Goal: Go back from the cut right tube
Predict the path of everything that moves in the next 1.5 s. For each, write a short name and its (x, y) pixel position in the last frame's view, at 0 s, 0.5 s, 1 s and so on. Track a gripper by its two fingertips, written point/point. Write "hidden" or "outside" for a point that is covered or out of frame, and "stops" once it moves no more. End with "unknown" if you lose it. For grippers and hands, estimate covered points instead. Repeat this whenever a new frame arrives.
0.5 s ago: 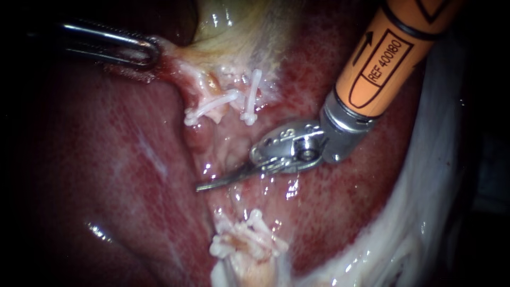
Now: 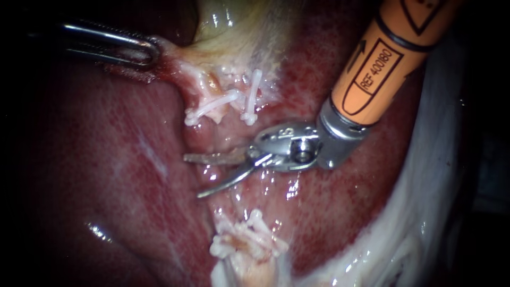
gallbladder with white clips: (227, 54) (227, 54) (229, 55) (241, 56)
left gripper: (159, 54)/(155, 72) (159, 54)/(154, 72) (163, 58)/(157, 76) (188, 82)/(182, 98)
right gripper: (198, 196)/(184, 157) (238, 201)/(233, 153) (312, 184)/(307, 135) (316, 183)/(311, 133)

